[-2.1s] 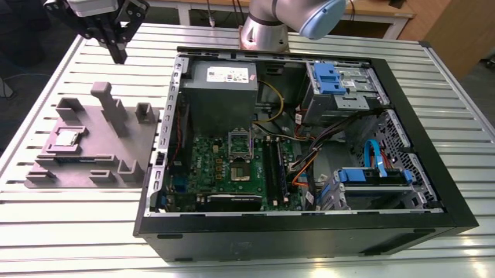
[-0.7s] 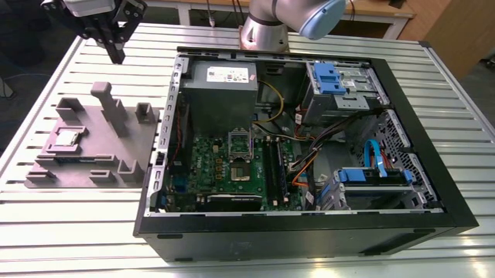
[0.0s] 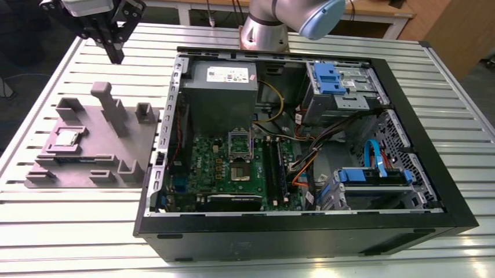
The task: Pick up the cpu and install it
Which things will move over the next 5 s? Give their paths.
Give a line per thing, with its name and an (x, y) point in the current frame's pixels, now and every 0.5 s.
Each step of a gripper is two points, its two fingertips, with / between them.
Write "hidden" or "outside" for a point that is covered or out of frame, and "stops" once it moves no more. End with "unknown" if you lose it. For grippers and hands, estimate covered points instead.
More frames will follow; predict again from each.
gripper: (119, 64)/(119, 64) (119, 64)/(118, 64) (118, 64)/(118, 64) (117, 64)/(116, 64) (112, 64)/(112, 64) (109, 64)/(108, 64) (108, 64)/(108, 64) stops

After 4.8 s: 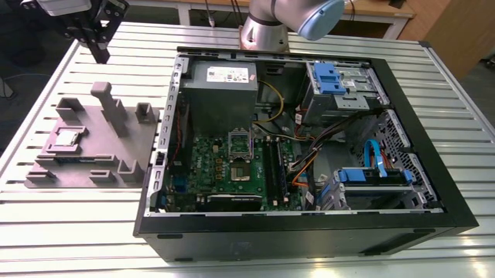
gripper: (105, 64)/(105, 64) (104, 64)/(104, 64) (101, 64)/(101, 64) (98, 64)/(97, 64) (96, 64)/(96, 64) (95, 64)/(95, 64) (94, 64)/(94, 64) stops

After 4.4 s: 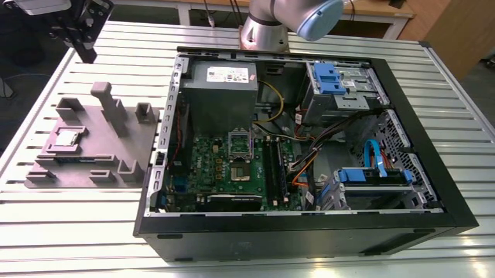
gripper: (92, 64)/(91, 64) (91, 64)/(91, 64) (90, 64)/(90, 64) (89, 64)/(89, 64) (88, 64)/(88, 64) (87, 64)/(87, 64) (85, 64)/(85, 64) (84, 64)/(83, 64) (82, 64)/(81, 64) (78, 64)/(78, 64) (77, 64)/(77, 64)

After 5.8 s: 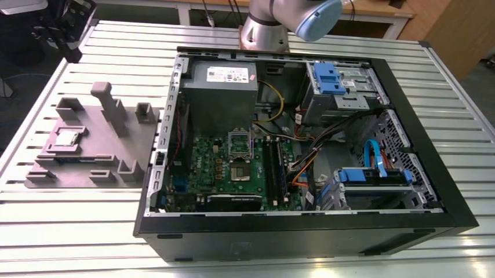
gripper: (77, 64)/(76, 64) (76, 64)/(76, 64) (74, 64)/(74, 64) (74, 64)/(74, 64) (74, 64)/(73, 64) (72, 64)/(72, 64) (72, 64)/(71, 64) (71, 64)/(70, 64) (70, 64)/(69, 64) stops

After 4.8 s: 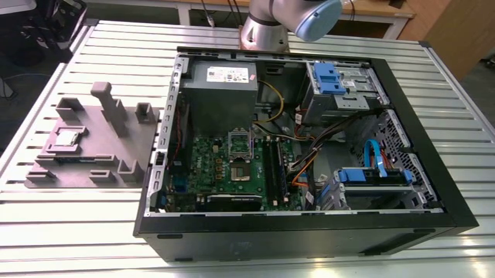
gripper: (68, 64)/(67, 64) (64, 64)/(64, 64) (60, 64)/(59, 64) (56, 63)/(56, 63) (54, 63)/(54, 63) (53, 63)/(52, 63) (51, 63)/(51, 63) (48, 63)/(48, 63) (46, 63)/(46, 63) (43, 63)/(42, 63) (39, 63)/(38, 63)

